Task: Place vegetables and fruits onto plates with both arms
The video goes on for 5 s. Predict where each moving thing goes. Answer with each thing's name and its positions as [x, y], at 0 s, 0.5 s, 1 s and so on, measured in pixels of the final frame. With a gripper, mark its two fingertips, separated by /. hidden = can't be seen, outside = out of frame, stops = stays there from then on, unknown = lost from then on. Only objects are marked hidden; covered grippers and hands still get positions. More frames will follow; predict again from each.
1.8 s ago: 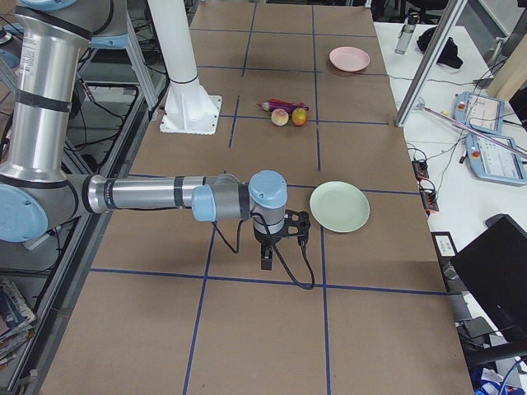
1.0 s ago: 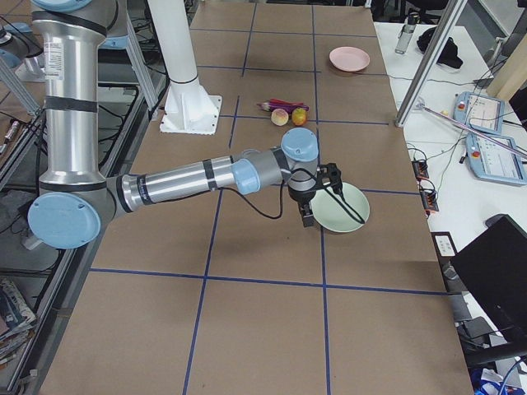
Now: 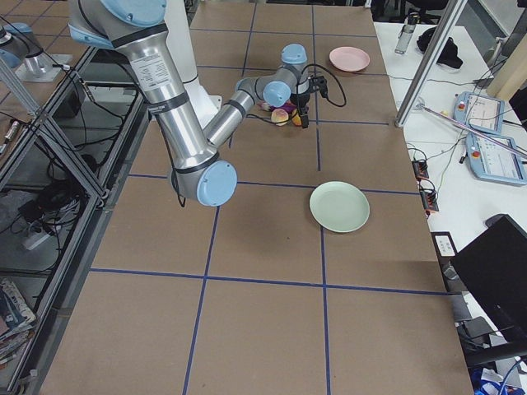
pale pink peach: [280, 117] [280, 117] [280, 117] [280, 117] [280, 117] [280, 117] [296, 130] [313, 143] [323, 171] [332, 203] [332, 203]
robot's right gripper: [302, 112]/[306, 128] [288, 107]/[290, 120] [284, 106]/[287, 119] [282, 107]/[284, 119] [281, 112]/[283, 124] [280, 113]/[282, 123] [287, 102]/[289, 112] [311, 129]/[317, 140] [329, 178]/[339, 191] [329, 193]/[340, 208] [337, 164]/[348, 181]

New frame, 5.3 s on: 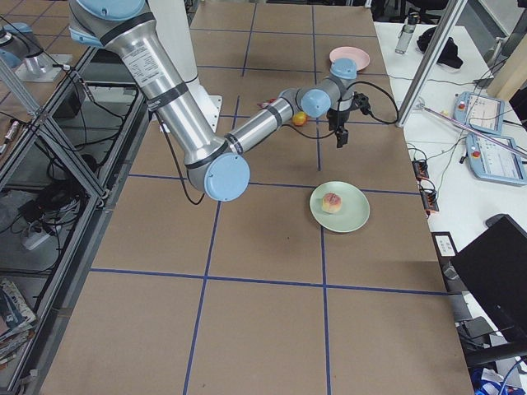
red-yellow pomegranate: [300, 117] [300, 117] [300, 117] [306, 116] [314, 115] [322, 114] [344, 163] [351, 190] hidden hidden hidden
robot's right gripper: [330, 130]/[338, 146] [309, 99]/[312, 112] [303, 101]/[305, 113] [298, 109]/[301, 120] [299, 112]/[301, 121] [319, 107]/[322, 117] [343, 157]/[351, 168] [347, 186]/[357, 199] [352, 186]/[365, 202] [360, 203]/[370, 224] [319, 239]/[324, 266]

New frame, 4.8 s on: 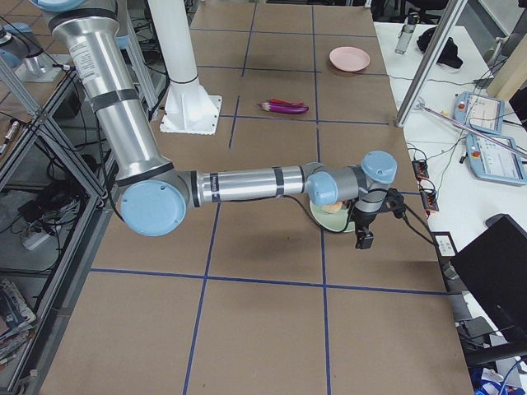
purple eggplant: [285, 108] [285, 108] [285, 108] [285, 108] [285, 108] [285, 108] [286, 107] [287, 107] [292, 102] [318, 78] [338, 59]
robot's left gripper: outside outside [314, 23]/[309, 29] [300, 65]/[296, 73] [295, 93]/[294, 104] [296, 102]/[296, 114] [295, 104]/[295, 116] [295, 109]/[295, 114] [299, 104]/[299, 109] [324, 82]/[325, 87] [353, 53]/[354, 57]
robot's right gripper: [348, 224]/[356, 248] [293, 243]/[295, 271] [287, 241]/[287, 269] stops

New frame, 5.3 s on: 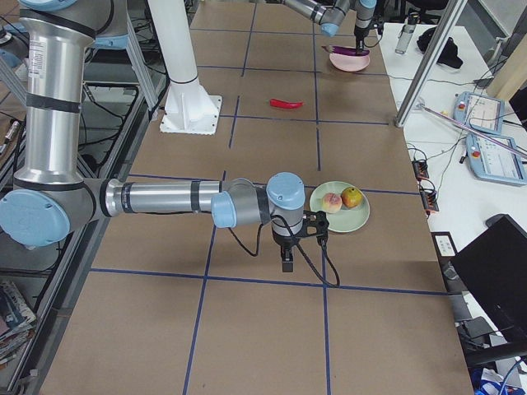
red chili pepper: [285, 104] [285, 104] [285, 104] [285, 104] [285, 104] [285, 104] [289, 101] [319, 75] [350, 50] [353, 51] [352, 56]
robot's left gripper: [357, 51]/[357, 55] [357, 54]/[357, 62] [357, 50]/[357, 61] [326, 59]/[326, 69] [291, 85]/[288, 95] [277, 95]/[272, 105] [275, 101]/[273, 104] [299, 85]/[298, 88] [339, 51]/[340, 54] [349, 45]/[349, 50] [347, 33]/[346, 43]

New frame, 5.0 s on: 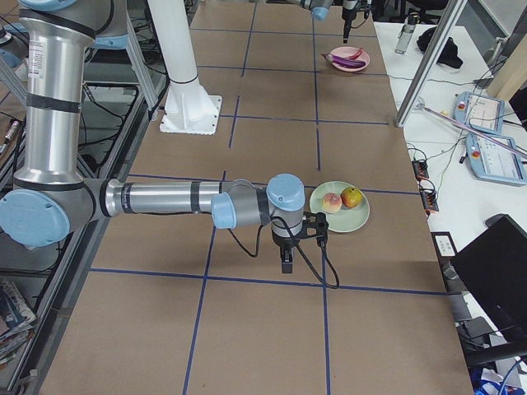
robot's left gripper: [347, 32]/[345, 42] [330, 8]/[326, 17] outside outside outside stops

